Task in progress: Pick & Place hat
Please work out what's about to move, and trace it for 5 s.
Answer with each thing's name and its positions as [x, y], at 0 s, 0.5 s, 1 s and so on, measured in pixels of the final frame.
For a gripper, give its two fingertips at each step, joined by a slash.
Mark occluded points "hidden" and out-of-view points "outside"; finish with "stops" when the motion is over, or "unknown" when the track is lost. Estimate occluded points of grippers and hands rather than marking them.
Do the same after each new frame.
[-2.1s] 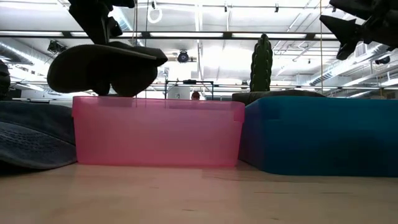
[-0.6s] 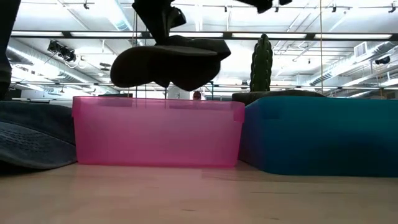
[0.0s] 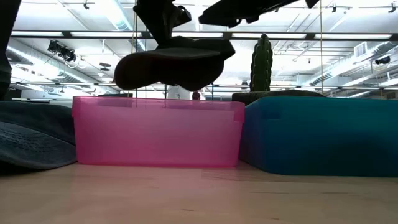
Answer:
olive green baseball cap: [174, 63] [179, 59] [183, 59] [185, 57] [198, 57] [247, 41] [287, 54] [298, 83] [290, 109] stops
robot's left gripper: [165, 49]/[165, 49] [169, 46]/[169, 46] [173, 47]/[173, 47] [173, 48]/[173, 48] [169, 47]/[162, 44] [170, 2]/outside outside [156, 32]/[147, 25] [154, 49]/[145, 43] [152, 51]/[144, 45] [151, 51]/[142, 46]
robot's right gripper: [207, 14]/[202, 19] [207, 33]/[202, 39] [209, 34]/[204, 42] [206, 38]/[206, 39] [218, 34]/[217, 34] [276, 7]/[275, 8] [318, 18]/[316, 19] [324, 65]/[322, 65] [318, 103]/[315, 103] [316, 105]/[301, 105] [311, 77]/[291, 82]

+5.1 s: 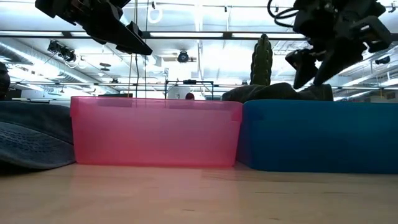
robot's right gripper: [314, 83]/[296, 88] [316, 79]/[312, 80] [320, 97]/[320, 97] [300, 134]/[300, 134] [302, 118]/[301, 118] [289, 89]/[288, 89] [292, 57]/[291, 57] [310, 33]/[309, 34] [316, 20]/[315, 21] [320, 22]/[319, 23] [321, 37]/[320, 37]

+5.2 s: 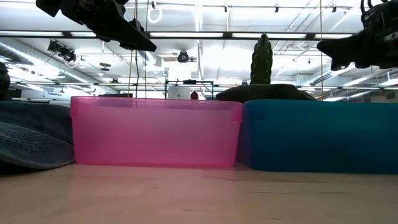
blue denim baseball cap: [36, 136] [36, 136] [36, 136] [36, 136] [36, 136] [36, 136] [36, 136] [36, 138] [37, 127] [49, 86] [108, 43]
robot's left gripper: [155, 48]/[148, 43] [155, 49]/[149, 43] [152, 41]/[145, 35] [135, 21]/[127, 14] [106, 13]/outside [56, 55]/[38, 39] [21, 108]/[0, 102] outside outside outside [93, 32]/[92, 32]
robot's right gripper: [319, 46]/[318, 46] [318, 55]/[317, 55] stops

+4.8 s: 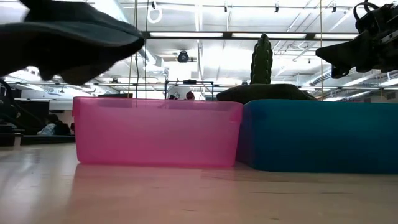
blue denim baseball cap: [67, 42] [169, 44] [173, 106] [161, 121] [151, 132] [149, 137] stops
translucent pink plastic bin: [157, 131] [157, 131] [157, 131] [152, 131] [148, 131] stops
robot's left gripper: [57, 24]/[56, 24] [159, 27]/[159, 27] [161, 89]/[161, 89] [157, 103]/[156, 103] [157, 103]/[155, 104] [168, 82]/[166, 85] [183, 89]/[184, 91] [178, 99]/[178, 100] [181, 99]/[179, 99] [180, 123]/[178, 124] [180, 132]/[178, 132]

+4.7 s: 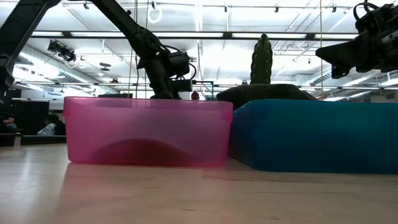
blue denim baseball cap: hidden hidden hidden hidden [181, 75] [174, 76] [169, 100] [165, 109] [162, 121] [158, 130] [159, 128]
robot's left gripper: [180, 126]/[178, 126] [179, 132]/[179, 132] [180, 123]/[180, 123] [185, 100]/[185, 100] [175, 68]/[175, 68] [168, 51]/[168, 51] [168, 82]/[168, 82] [157, 85]/[157, 85] [164, 108]/[164, 109] [163, 113]/[164, 116] [174, 92]/[172, 95]

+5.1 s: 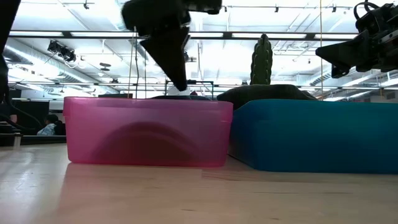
robot's left gripper: [184, 87]/[183, 90] [188, 73]/[188, 74] [192, 34]/[191, 31] [180, 58]/[172, 48] [146, 51]/[138, 43] [115, 39]/[105, 30] [94, 25]/[82, 14] [91, 33]/[79, 23] [86, 56]/[74, 48] [75, 55]/[59, 48] [75, 55]/[59, 48]

